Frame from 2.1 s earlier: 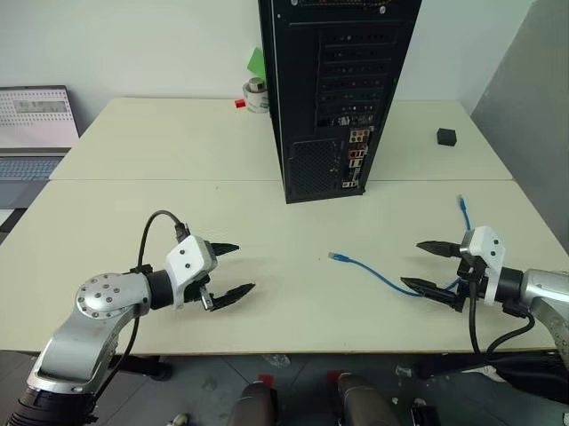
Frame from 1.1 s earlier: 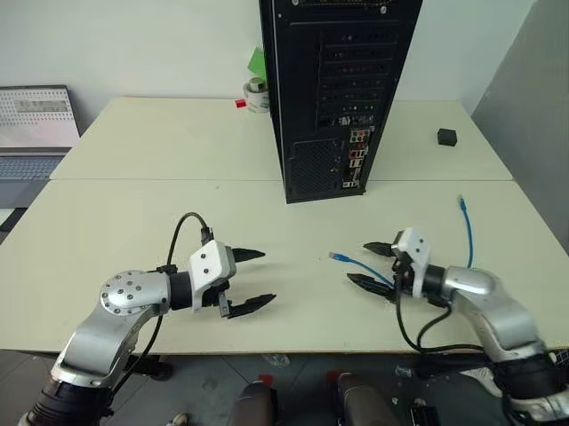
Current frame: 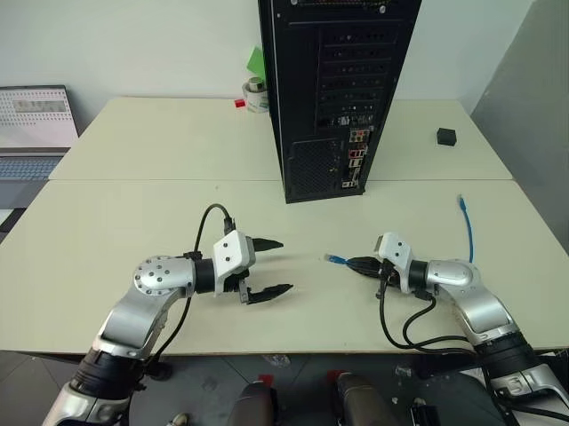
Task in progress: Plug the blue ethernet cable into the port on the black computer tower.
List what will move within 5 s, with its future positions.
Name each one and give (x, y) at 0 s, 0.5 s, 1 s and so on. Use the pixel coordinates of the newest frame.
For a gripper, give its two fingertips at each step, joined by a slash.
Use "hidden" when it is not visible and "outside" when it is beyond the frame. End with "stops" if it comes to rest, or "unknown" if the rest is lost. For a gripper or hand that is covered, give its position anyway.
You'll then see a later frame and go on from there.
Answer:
blue ethernet cable: (420, 265) (394, 263) (390, 263) (389, 265) (390, 265) (391, 260) (391, 258) (390, 257) (389, 257) (398, 239) (406, 220)
left gripper: (284, 245)/(293, 285) (298, 245)/(304, 282) (303, 257)/(304, 280) (302, 262)/(303, 271) (311, 260)/(309, 270) (310, 248)/(306, 260) (311, 242)/(306, 254) (310, 239)/(305, 251) (310, 233)/(309, 252) (298, 205)/(309, 228) (289, 175)/(311, 194)
right gripper: (347, 260)/(346, 264) (320, 258)/(320, 263) (313, 260)/(313, 264) (315, 259)/(315, 267) (333, 240)/(330, 265) (320, 244)/(314, 264) (310, 243)/(304, 260) (306, 243)/(304, 253) (308, 242)/(307, 248) (336, 200)/(333, 206) (360, 162)/(356, 167)

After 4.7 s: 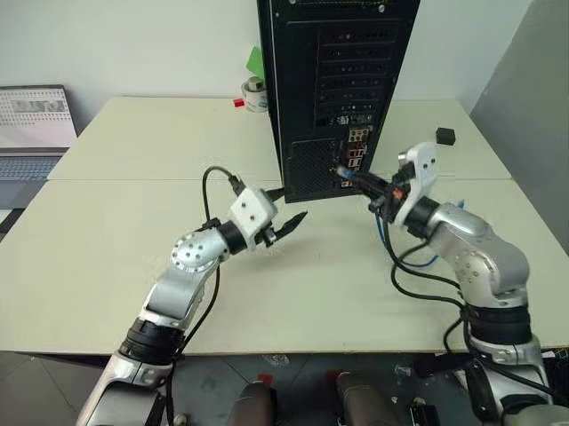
blue ethernet cable: (405, 226) (407, 217) (407, 214) (407, 212) (407, 213) (408, 214) (407, 213) stops
left gripper: (289, 188)/(308, 211) (290, 167)/(314, 183) (292, 171)/(315, 186) (294, 175)/(316, 189) stops
right gripper: (353, 173)/(349, 178) (365, 155)/(361, 160) (362, 156)/(358, 161) (359, 157)/(355, 161) stops

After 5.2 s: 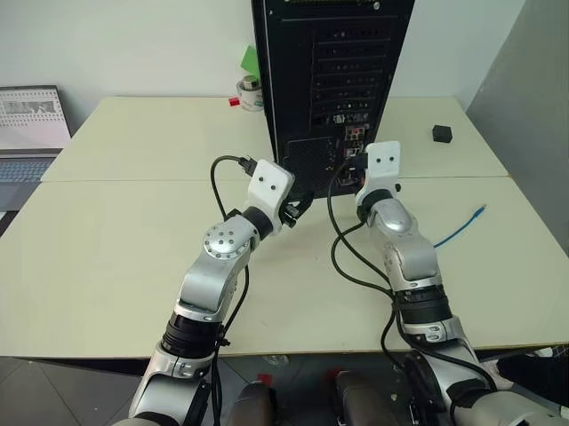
blue ethernet cable: (402, 212) (401, 213) (402, 214) (402, 215) (402, 213) (402, 213) (401, 212) (400, 211) (394, 210) (386, 208) (387, 209)
right gripper: (356, 157)/(352, 162) (355, 158)/(351, 163) (355, 160)/(351, 164) (354, 162)/(350, 167) (357, 158)/(353, 162) (356, 158)/(352, 162) (355, 156)/(351, 161) (353, 154)/(349, 158) (346, 154)/(342, 158) (337, 153)/(334, 157) (339, 154)/(335, 159)

